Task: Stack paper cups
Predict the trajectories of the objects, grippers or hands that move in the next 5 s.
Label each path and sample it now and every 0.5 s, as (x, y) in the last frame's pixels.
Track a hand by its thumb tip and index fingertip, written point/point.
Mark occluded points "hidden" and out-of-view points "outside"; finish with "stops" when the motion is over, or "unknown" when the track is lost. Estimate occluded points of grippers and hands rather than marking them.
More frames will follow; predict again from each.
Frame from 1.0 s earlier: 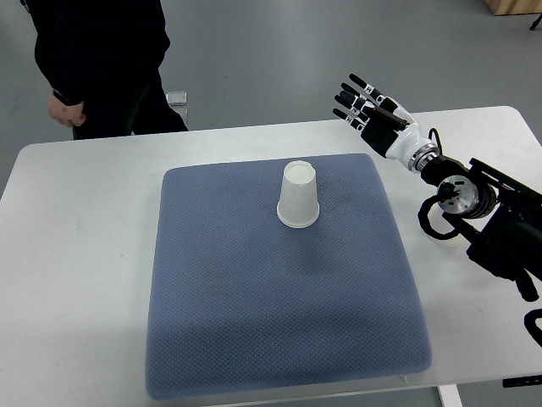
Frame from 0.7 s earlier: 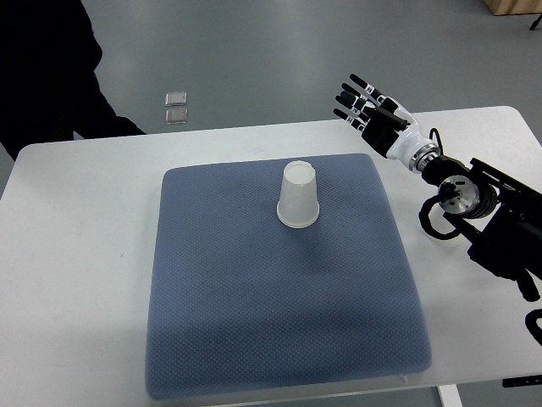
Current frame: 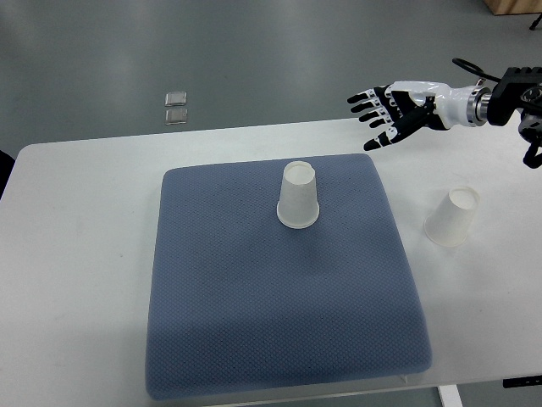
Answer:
white paper cup: (451, 217) (451, 217) (451, 217) (451, 217) (451, 217) (451, 217) (451, 217) (451, 197) (456, 133) (443, 56) (366, 81)
five-fingered robot hand: (365, 148)/(348, 101) (464, 153)/(400, 119) (466, 118)/(396, 81) (488, 174)/(437, 137) (477, 210)/(436, 171) (473, 220)/(437, 184) (470, 220)/(441, 191) (470, 198)/(444, 174) (478, 131)/(449, 107) (470, 51)/(433, 26) (388, 77)/(351, 54)

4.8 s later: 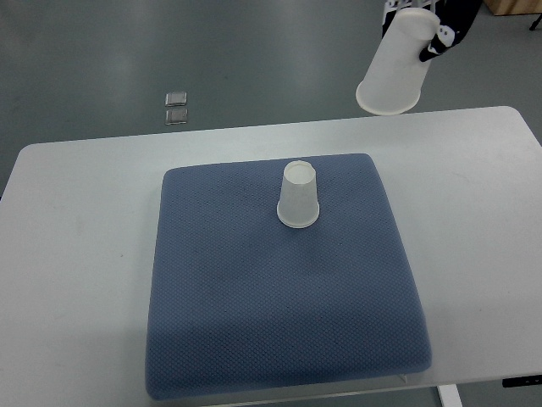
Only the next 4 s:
white paper cup: (397, 64) (318, 108) (294, 137) (296, 147) (297, 153) (296, 154) (297, 172) (299, 188) (298, 191)
five-fingered robot hand: (422, 59)/(384, 36) (335, 105)/(300, 82) (308, 134)/(276, 112) (310, 145)/(280, 124) (310, 151)/(281, 130) (310, 153)/(281, 131) (312, 156)/(281, 133) (310, 154)/(278, 128) (269, 53)/(262, 25)

